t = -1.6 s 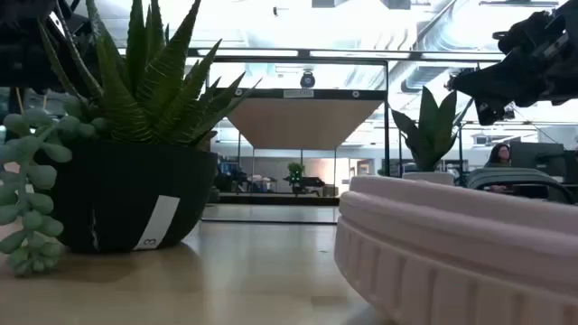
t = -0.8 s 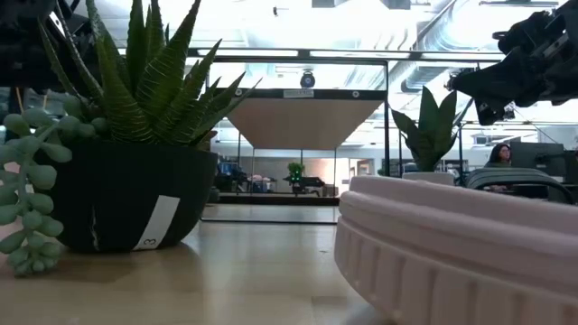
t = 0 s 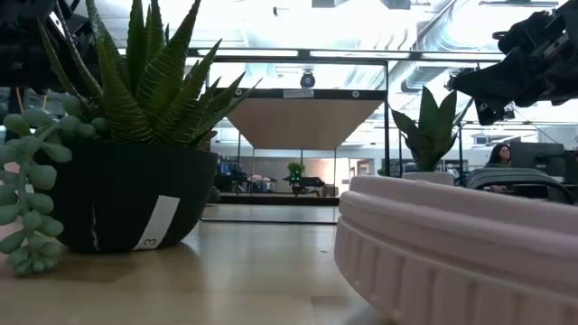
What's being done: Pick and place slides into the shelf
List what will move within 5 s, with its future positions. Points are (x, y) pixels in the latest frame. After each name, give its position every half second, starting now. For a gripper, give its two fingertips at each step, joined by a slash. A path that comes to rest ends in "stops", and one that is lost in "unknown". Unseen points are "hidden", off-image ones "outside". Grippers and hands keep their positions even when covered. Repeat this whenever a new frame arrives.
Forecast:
robot's right gripper: (452, 88)/(452, 88) (452, 88)/(452, 88) (451, 88)/(451, 88) (447, 76)/(447, 76) (460, 15)/(460, 15) (466, 7)/(466, 7) outside outside outside outside outside

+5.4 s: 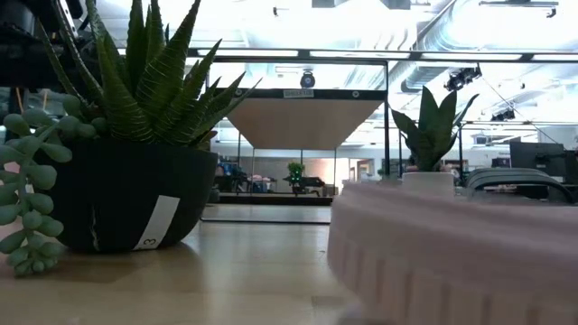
pink slide sandal: (479, 260) (470, 273) (461, 275) (424, 230) hidden hidden hidden hidden (321, 7) (318, 12) (326, 9)

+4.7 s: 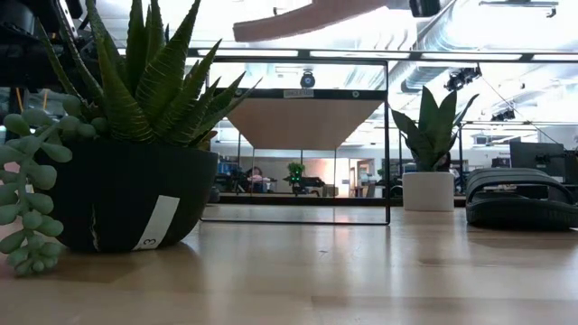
pink slide sandal: (316, 15) (332, 5) (353, 1) (358, 22) (346, 46) (331, 62) (316, 75) (309, 78) stops
robot's right gripper: outside outside outside (391, 8)/(391, 8) (383, 31)/(383, 31) (365, 42)/(365, 42) (351, 56)/(351, 56) (347, 66)/(347, 66) (346, 59)/(346, 59) (346, 62)/(346, 62) (348, 64)/(348, 64)

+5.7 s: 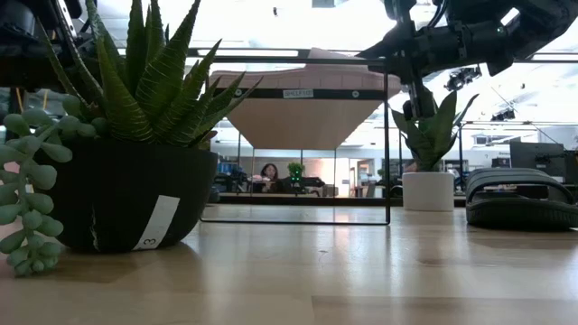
robot's left gripper: (150, 59)/(150, 59) (150, 59)/(150, 59) (150, 59)/(150, 59) (149, 59)/(149, 59) (149, 59)/(149, 59) (149, 59)/(149, 59) (149, 60)/(149, 60) (157, 51)/(157, 51) (135, 34)/(135, 34) (71, 36)/(71, 35) (34, 40)/(34, 40)
robot's right gripper: (348, 65)/(349, 67) (346, 61)/(349, 75) (342, 59)/(347, 73) (343, 62)/(347, 76) (347, 64)/(352, 77) (356, 63)/(361, 76) (365, 52)/(369, 65) (368, 62)/(373, 74) (369, 60)/(374, 73) stops

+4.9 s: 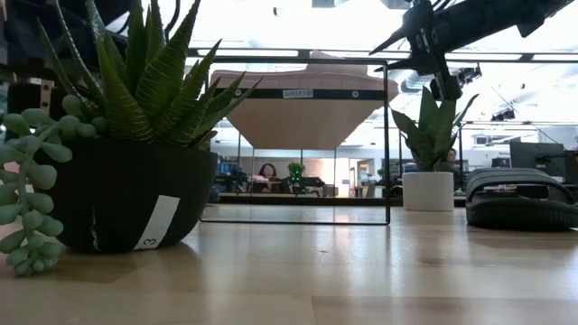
pink slide sandal: (45, 191) (45, 191) (45, 191) (45, 191) (45, 191) (45, 191) (45, 191) (45, 191) (45, 191) (46, 189) (47, 172)
robot's left gripper: (40, 40)/(40, 39) (38, 54)/(38, 54) (40, 43)/(40, 41) outside outside outside outside outside outside outside outside

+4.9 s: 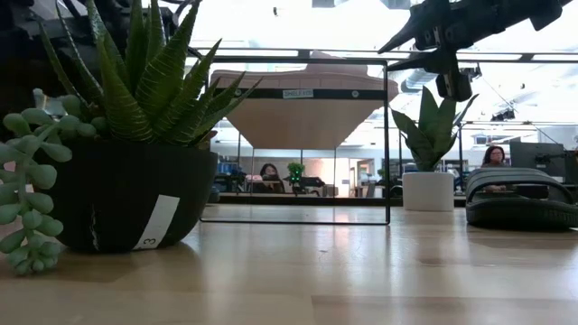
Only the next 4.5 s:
pink slide sandal: (47, 186) (47, 116) (47, 45) (112, 28) (176, 11) (240, 10) (268, 25) (280, 41) (282, 47) (290, 53)
robot's left gripper: outside outside outside outside outside outside outside (294, 6)/(294, 6) (311, 28)/(311, 28) (320, 28)/(321, 28)
robot's right gripper: (379, 56)/(384, 70) (379, 57)/(384, 71) (379, 56)/(384, 70) (378, 54)/(382, 68) (377, 29)/(380, 44) (382, 17)/(384, 32) (382, 17)/(384, 32) outside/(400, 11) outside outside

